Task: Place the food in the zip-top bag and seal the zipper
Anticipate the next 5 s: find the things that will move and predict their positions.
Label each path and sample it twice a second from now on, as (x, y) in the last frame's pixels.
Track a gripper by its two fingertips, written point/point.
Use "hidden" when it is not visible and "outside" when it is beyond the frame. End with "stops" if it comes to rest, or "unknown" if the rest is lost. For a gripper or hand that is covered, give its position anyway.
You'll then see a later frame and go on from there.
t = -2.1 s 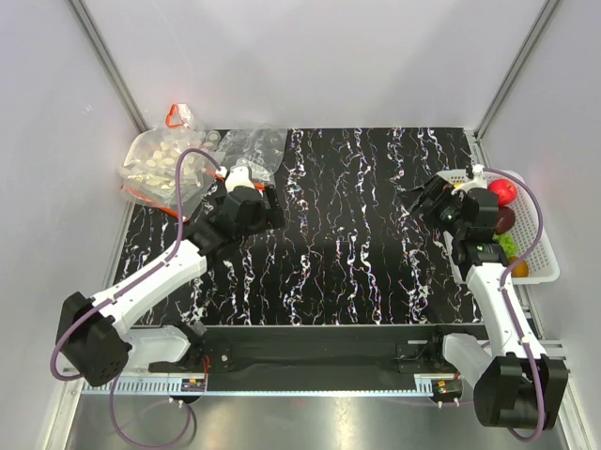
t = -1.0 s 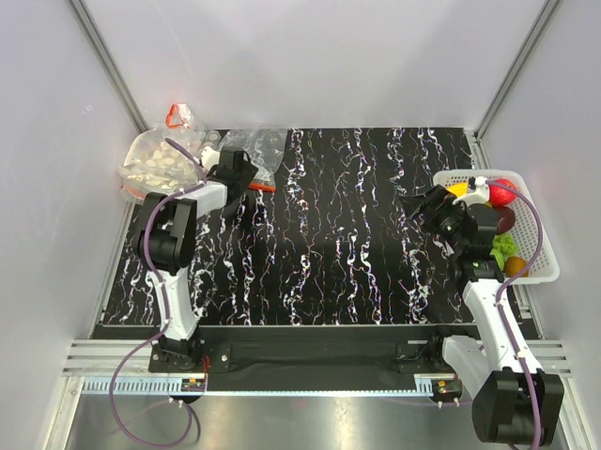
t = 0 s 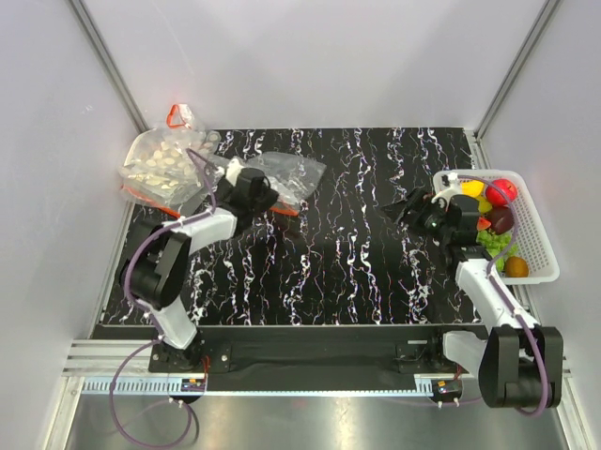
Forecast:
clear zip-top bag with orange zipper: (284, 183) (332, 212) (343, 236) (341, 235) (341, 235) (336, 236) (319, 236) (315, 243) (312, 246) (304, 235) (297, 237)
robot's left gripper: (277, 193)/(277, 193) (316, 225)/(316, 225) (299, 246)/(325, 251) (254, 235)/(278, 229) (245, 242)/(271, 239) (251, 244)/(277, 245) (264, 244)/(286, 250) (268, 249)/(285, 252) (283, 247)/(287, 247) (294, 225)/(294, 225) (293, 233)/(293, 233)
robot's right gripper: (383, 208)/(400, 216) (355, 212)/(367, 212) (332, 229)/(346, 227) (309, 247)/(322, 240) (316, 257)/(327, 249) (317, 252)/(317, 252) (304, 249)/(304, 249) (298, 251)/(298, 251) (299, 258)/(299, 258) (305, 255)/(321, 246) (303, 243)/(319, 234)

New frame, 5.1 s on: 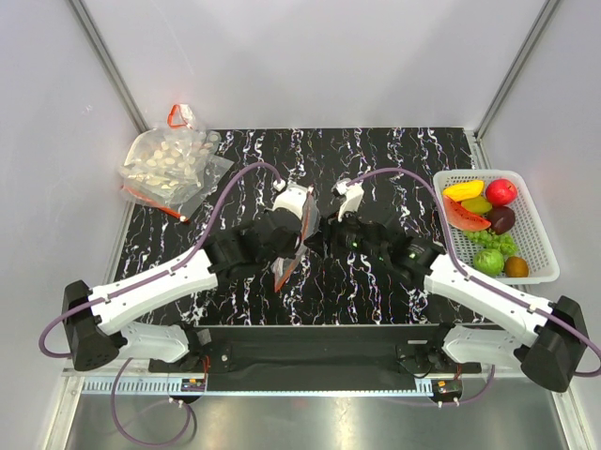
clear zip-top bag with orange zipper: (295, 238) (293, 237) (295, 237) (295, 232) (298, 220) (300, 222) (303, 223) (304, 222) (311, 220) (318, 219) (324, 217)
red watermelon slice: (466, 216) (466, 216) (466, 216) (466, 216) (466, 216) (466, 216) (466, 216) (466, 216) (465, 216) (449, 210) (420, 199)
robot's left gripper: (292, 235)/(292, 235) (296, 235)/(296, 235) (301, 236)/(301, 236) (292, 231)/(292, 231) (291, 220)/(291, 220) (309, 221)/(309, 221) (311, 219)/(311, 219) (314, 221)/(314, 221) (320, 222)/(320, 222) (326, 217)/(326, 217) (332, 210)/(332, 210)
robot's right gripper: (306, 241)/(317, 235) (301, 243)/(315, 236) (300, 242)/(317, 234) (325, 233)/(329, 233) (339, 239)/(339, 239) (337, 235)/(356, 237) (391, 202)/(414, 211) (456, 193)/(472, 220) (469, 200)/(473, 229) (472, 215)/(472, 219) (476, 185)/(478, 189)

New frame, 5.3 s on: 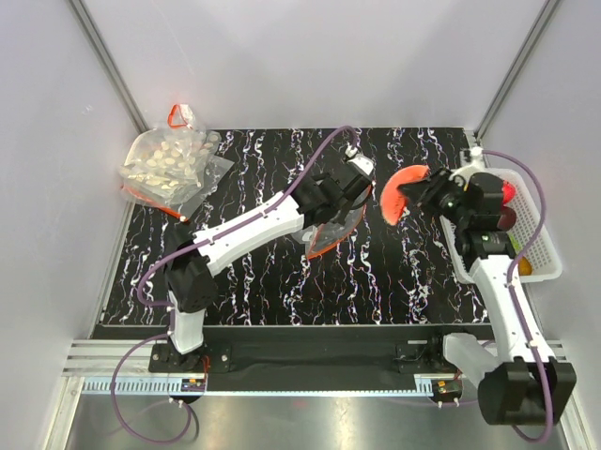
clear zip-top bag with orange zipper: (329, 217) (334, 221) (341, 229) (350, 232) (358, 228) (354, 228) (341, 223) (338, 227) (343, 225) (368, 211) (343, 210)
red watermelon slice: (401, 192) (363, 220) (356, 229) (351, 239) (347, 239) (345, 240) (330, 236) (324, 237) (334, 236) (385, 227) (319, 224)
robot's left gripper: (334, 209)/(334, 209) (343, 210)/(343, 210) (360, 222)/(360, 222) (368, 224)/(368, 224) (353, 218)/(353, 218) (347, 218)/(347, 218) (341, 214)/(341, 214) (340, 216)/(340, 216) (339, 215)/(339, 215) (335, 204)/(335, 204) (340, 194)/(340, 194)
robot's right gripper: (402, 187)/(405, 189) (356, 219)/(359, 220) (354, 218)/(357, 219) (355, 215)/(368, 218) (363, 221)/(375, 220) (370, 229)/(383, 231) (382, 227)/(394, 230) (373, 227)/(386, 230) (365, 231)/(370, 232) (390, 186)/(390, 186) (376, 211)/(376, 211)

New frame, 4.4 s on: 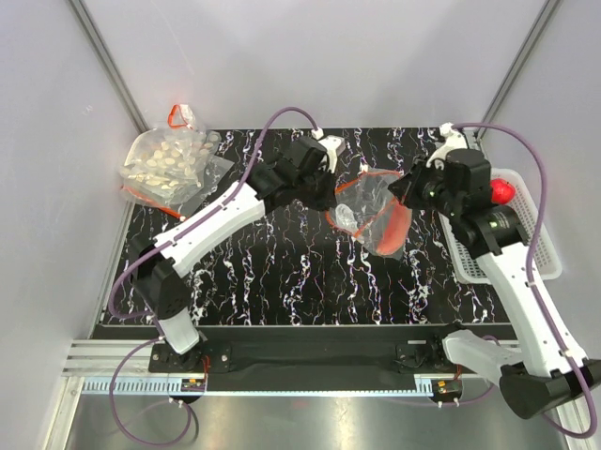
clear zip-top bag with orange zipper: (372, 211) (343, 209) (342, 218) (353, 206) (331, 183) (311, 193) (320, 218) stops
red watermelon slice: (395, 228) (319, 221) (325, 239) (341, 234) (325, 194) (293, 202) (301, 220) stops
oblong yellow mango: hidden (460, 191) (460, 191) hidden hidden (460, 191) (460, 191) (460, 191) (460, 185) (470, 176) (464, 179)
robot's left gripper: (335, 205)/(335, 205) (334, 194)/(334, 194) (311, 201)/(311, 201) (328, 194)/(328, 194) (317, 170)/(317, 170) (305, 179)/(305, 179) (322, 205)/(322, 205) stops
robot's right gripper: (390, 187)/(390, 187) (375, 212)/(375, 212) (381, 214)/(400, 218) (383, 199)/(404, 205) (398, 180)/(419, 189) (446, 183)/(459, 204) (469, 185)/(477, 209) (467, 187)/(470, 212) (458, 175)/(461, 191) (470, 169)/(474, 181) (462, 171)/(471, 181)

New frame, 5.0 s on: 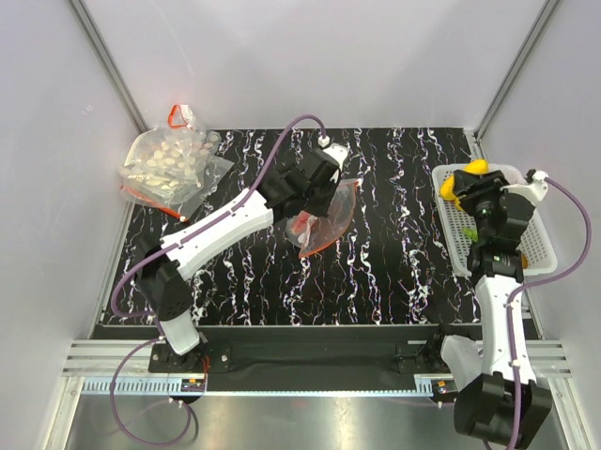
clear zip-top bag with orange zipper: (323, 217) (331, 216) (342, 206) (342, 209) (345, 213) (341, 213) (335, 214) (334, 218) (335, 221) (341, 218) (340, 216)
red watermelon slice: (304, 221) (314, 222) (331, 216) (335, 225) (340, 226) (330, 223) (323, 221) (321, 222) (321, 222) (326, 223) (326, 223)
oblong yellow mango: (464, 179) (416, 195) (379, 201) (362, 201) (365, 193) (345, 209) (330, 226) (331, 229) (331, 231) stops
robot's left gripper: (325, 205)/(325, 205) (332, 202)/(332, 202) (339, 195)/(339, 195) (343, 198)/(343, 198) (344, 199)/(344, 199) (337, 194)/(337, 194) (331, 195)/(331, 195) (331, 204)/(331, 204) (334, 207)/(334, 207) (339, 201)/(339, 201) (337, 199)/(337, 199)
robot's right gripper: (458, 173)/(467, 182) (410, 191)/(420, 196) (371, 199)/(381, 200) (354, 199)/(364, 199) (357, 192)/(368, 191) (344, 197)/(364, 198) (376, 163)/(404, 171) (470, 174)/(489, 200) (480, 178)/(487, 207) (472, 185)/(476, 212) (473, 190)/(476, 208)

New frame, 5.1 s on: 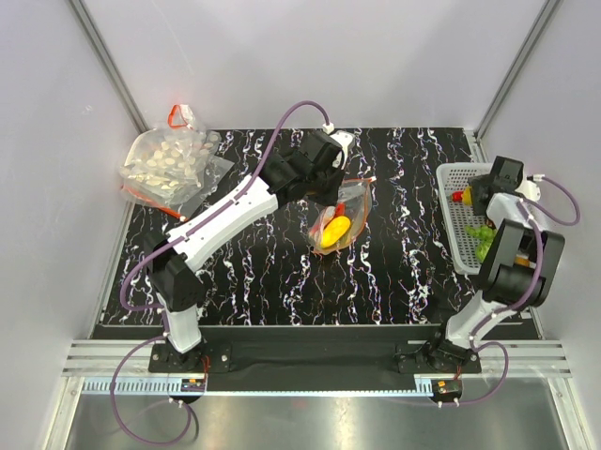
red watermelon slice: (326, 223) (326, 223) (326, 223) (325, 223) (323, 222) (321, 220) (333, 227) (346, 234) (345, 237) (315, 235) (318, 235)
oblong yellow mango: (335, 231) (335, 231) (336, 231) (336, 230) (336, 228) (332, 228) (344, 228) (356, 228) (355, 229) (330, 233) (330, 231)
yellow-green starfruit: (475, 196) (457, 182) (405, 190) (354, 215) (341, 215) (333, 228) (339, 225) (344, 222) (341, 219) (323, 219) (320, 219)
robot's left gripper: (337, 199)/(337, 199) (337, 198)/(337, 198) (336, 198)/(336, 198) (338, 198)/(338, 198) (332, 193)/(332, 193) (331, 193)/(331, 193) (331, 193)/(331, 193) (328, 194)/(328, 194) (310, 184)/(310, 184) (323, 197)/(323, 197) (329, 197)/(329, 197)
robot's right gripper: (473, 186)/(476, 203) (457, 176)/(466, 191) (395, 192)/(406, 193) (351, 226)/(361, 224) (336, 206)/(357, 205) (354, 207)/(367, 208) (353, 237)/(359, 238) (365, 189)/(365, 189) (366, 208)/(366, 208) (361, 210)/(387, 214) (448, 188)/(472, 206)

